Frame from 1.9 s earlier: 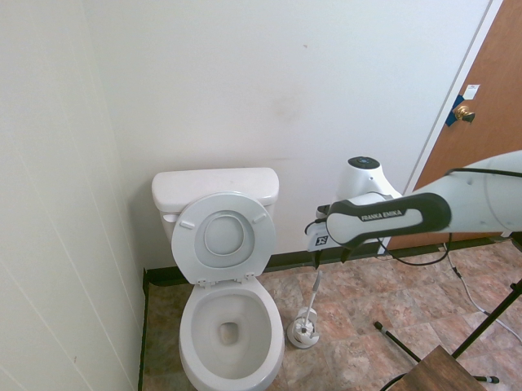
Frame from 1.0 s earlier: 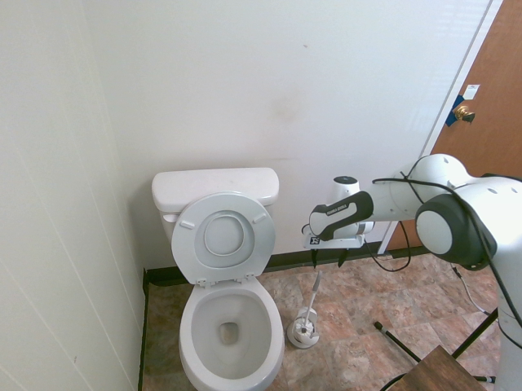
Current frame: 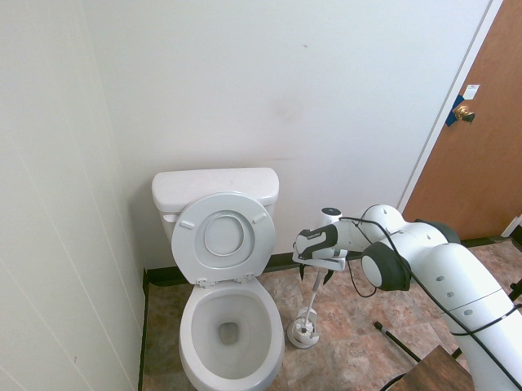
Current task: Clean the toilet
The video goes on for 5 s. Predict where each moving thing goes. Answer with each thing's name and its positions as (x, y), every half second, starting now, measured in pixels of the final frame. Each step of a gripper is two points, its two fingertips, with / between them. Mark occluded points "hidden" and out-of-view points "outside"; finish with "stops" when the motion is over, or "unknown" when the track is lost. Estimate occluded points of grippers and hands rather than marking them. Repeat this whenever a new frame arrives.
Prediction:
white toilet brush: (309, 310) (309, 310) (310, 310) (310, 310) (314, 312) (321, 313) (336, 306) (335, 294) (318, 293) (297, 297) (259, 293)
robot gripper: (302, 281)/(324, 284) (306, 282)/(322, 284) (310, 283)/(321, 285) (315, 285)/(321, 286) (320, 293)/(325, 293) (328, 299)/(333, 299) (347, 293)/(353, 292) (347, 279)/(353, 280) (327, 273)/(333, 276) (304, 275)/(311, 277) (262, 274)/(269, 275)

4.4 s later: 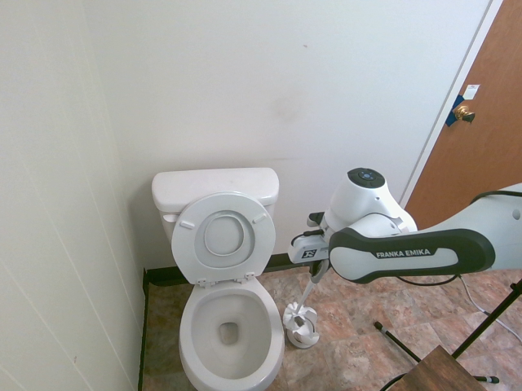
white toilet brush: (304, 297) (267, 294) (229, 291) (224, 297) (219, 303) (220, 308) (232, 313) (245, 317) (243, 316) (228, 312) (215, 308)
robot gripper: (312, 275)/(319, 277) (271, 274)/(277, 275) (229, 273)/(236, 274) (222, 281)/(228, 281) (214, 289)/(220, 288) (214, 296)/(220, 296) (229, 303)/(236, 303) (244, 309)/(251, 310) (243, 308)/(249, 310) (226, 302)/(233, 302) (211, 295)/(218, 295)

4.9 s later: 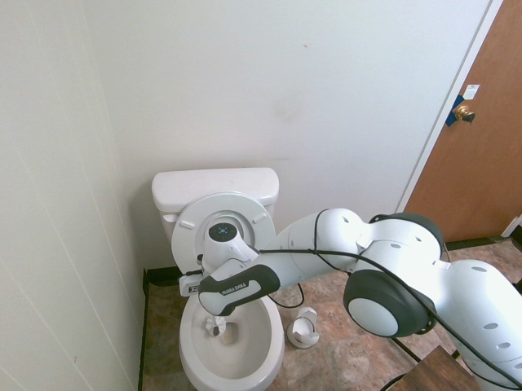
white toilet brush: (215, 308) (209, 308) (250, 282) (318, 270) (321, 283) (318, 297) (312, 307) (311, 309) stops
robot gripper: (212, 296)/(219, 296) (207, 293)/(214, 293) (253, 268)/(259, 270) (324, 253)/(331, 255) (325, 265)/(331, 267) (320, 278)/(326, 279) (315, 286)/(322, 287) (314, 287)/(321, 288) (312, 286)/(321, 287) (309, 284)/(321, 286) (306, 282)/(321, 285)

